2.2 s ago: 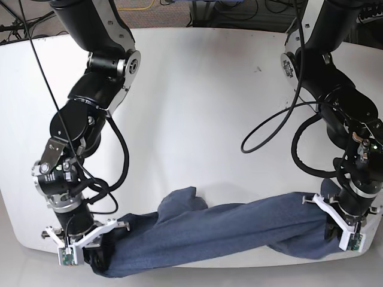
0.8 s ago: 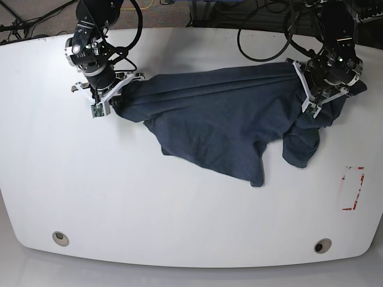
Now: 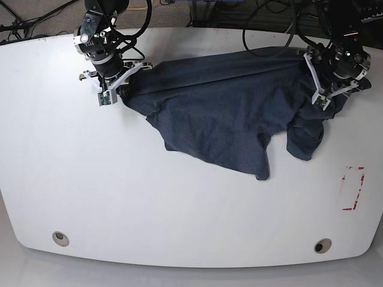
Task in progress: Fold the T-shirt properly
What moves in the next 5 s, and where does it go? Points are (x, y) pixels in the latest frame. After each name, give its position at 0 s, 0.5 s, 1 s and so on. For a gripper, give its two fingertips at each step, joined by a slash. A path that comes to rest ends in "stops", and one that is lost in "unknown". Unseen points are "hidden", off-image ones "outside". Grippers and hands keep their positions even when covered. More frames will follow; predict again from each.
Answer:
dark blue T-shirt: (236, 104) (235, 103) (238, 103) (240, 103) (240, 103) (240, 103) (240, 103) (240, 103) (239, 103) (238, 109) (222, 134)
robot's left gripper: (327, 91)/(306, 79) (358, 99)/(336, 89) outside/(376, 103) outside/(379, 90) outside/(368, 92) (379, 89)/(361, 89) (371, 88)/(353, 88) (363, 89)/(354, 89) (356, 94)/(355, 93) (354, 117)/(353, 117) (362, 161)/(361, 161)
robot's right gripper: (127, 99)/(125, 99) (126, 102)/(125, 102) (127, 103)/(125, 103) (127, 103)/(125, 103) (131, 104)/(130, 104) (134, 104)/(132, 105) (133, 104)/(132, 105) (133, 104)/(132, 104) (133, 105)/(132, 105) (131, 117)/(129, 117) (99, 148)/(98, 149)

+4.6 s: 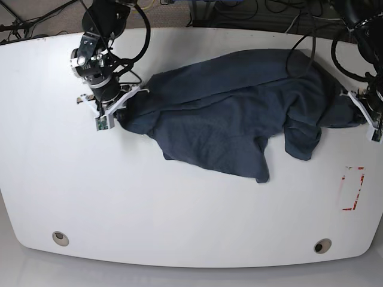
dark blue T-shirt: (238, 110) (218, 141) (200, 182) (183, 213) (180, 227) (189, 238) (189, 236) (189, 192) (189, 146) (195, 135) (200, 127)
robot's left gripper: (357, 125)/(356, 124) (360, 171)/(358, 171) (342, 208)/(340, 208) (356, 261)/(354, 261) (368, 284)/(366, 284) outside (374, 282)/(372, 282) (359, 216)/(357, 215) (341, 144)/(339, 143) (338, 109)/(336, 109) (340, 104)/(338, 103)
robot's right gripper: (126, 121)/(124, 121) (94, 156)/(92, 156) (63, 194)/(61, 194) (24, 237)/(22, 237) (13, 258)/(12, 258) (23, 281)/(21, 281) (25, 261)/(23, 261) (41, 185)/(40, 185) (60, 118)/(59, 118) (70, 94)/(69, 94) (77, 91)/(64, 90)

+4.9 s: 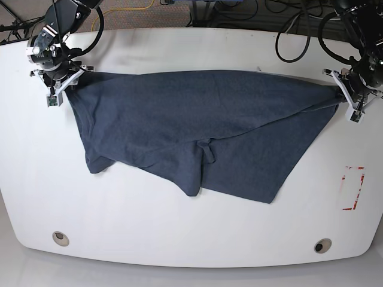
robot's left gripper: (340, 104)/(338, 103) (340, 104)/(338, 103) (339, 104)/(337, 103) (339, 104)/(337, 104) (338, 104)/(337, 104) (334, 105)/(332, 104) (330, 105)/(328, 104) stops
robot's right gripper: (75, 91)/(66, 91) (84, 100)/(55, 100) (105, 126)/(74, 131) (112, 149)/(84, 154) (114, 156)/(87, 159) (118, 153)/(90, 157) (125, 147)/(99, 150) (115, 148)/(109, 149) (115, 147)/(102, 148) (112, 147)/(104, 148) (109, 148)/(108, 148)

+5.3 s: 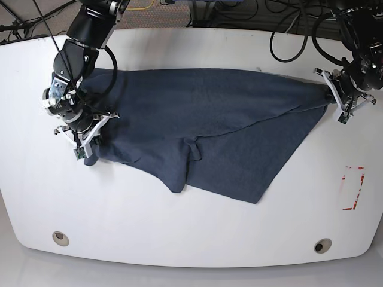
dark blue T-shirt: (190, 126) (190, 124) (188, 120) (187, 118) (187, 118) (187, 118) (187, 118) (187, 118) (187, 119) (187, 126) (174, 144)
robot's left gripper: (329, 105)/(327, 104) (328, 105)/(327, 105) (330, 110)/(328, 109) (332, 110)/(331, 109) (332, 110)/(330, 109) (332, 109)/(330, 109) (332, 109)/(330, 109) (332, 109)/(330, 109) (332, 111)/(330, 111) (331, 137)/(329, 136) (326, 191)/(324, 190)
robot's right gripper: (102, 147)/(101, 147) (91, 149)/(90, 149) (111, 133)/(90, 137) (145, 151)/(121, 159) (170, 173)/(148, 179) (181, 187)/(161, 190) (185, 182)/(165, 183) (175, 183)/(174, 183) (157, 190)/(156, 190) (105, 178)/(104, 179) (73, 203)/(72, 203)

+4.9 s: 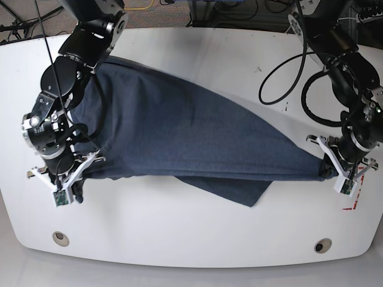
dark blue T-shirt: (177, 134) (165, 182) (196, 227) (218, 261) (201, 240) (182, 190) (193, 158) (201, 136) (205, 129) (211, 127) (215, 123)
robot's left gripper: (325, 178)/(323, 177) (323, 246)/(321, 245) outside outside outside (304, 176)/(303, 176) (306, 106)/(305, 105) (323, 71)/(321, 70) (327, 78)/(325, 77) (335, 75)/(334, 74) (340, 71)/(330, 65)
robot's right gripper: (81, 192)/(80, 192) (64, 253)/(63, 253) outside outside (23, 266)/(22, 266) (58, 165)/(57, 165) (78, 115)/(77, 116) (83, 91)/(82, 92) (91, 85)/(90, 85) (107, 72)/(86, 76) (112, 92)/(83, 97)

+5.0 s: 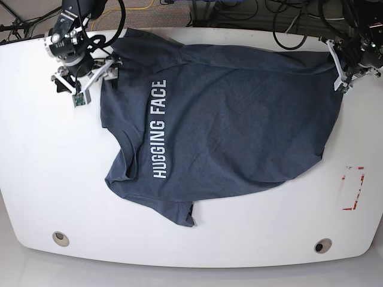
robot's left gripper: (340, 71)/(330, 65) (336, 70)/(326, 64) (336, 70)/(326, 64) (336, 70)/(326, 65) (336, 70)/(326, 65) (336, 71)/(326, 65) (336, 71)/(327, 65) (336, 71)/(327, 65) (337, 71)/(327, 65) (337, 78)/(327, 72) (362, 103)/(342, 95)
robot's right gripper: (112, 92)/(83, 97) (105, 146)/(78, 148) (108, 181)/(85, 180) (119, 197)/(97, 192) (127, 191)/(106, 183) (110, 177)/(88, 170) (99, 173)/(76, 166) (116, 187)/(93, 180) (125, 184)/(104, 176) (116, 177)/(115, 176) (115, 176)/(114, 176)

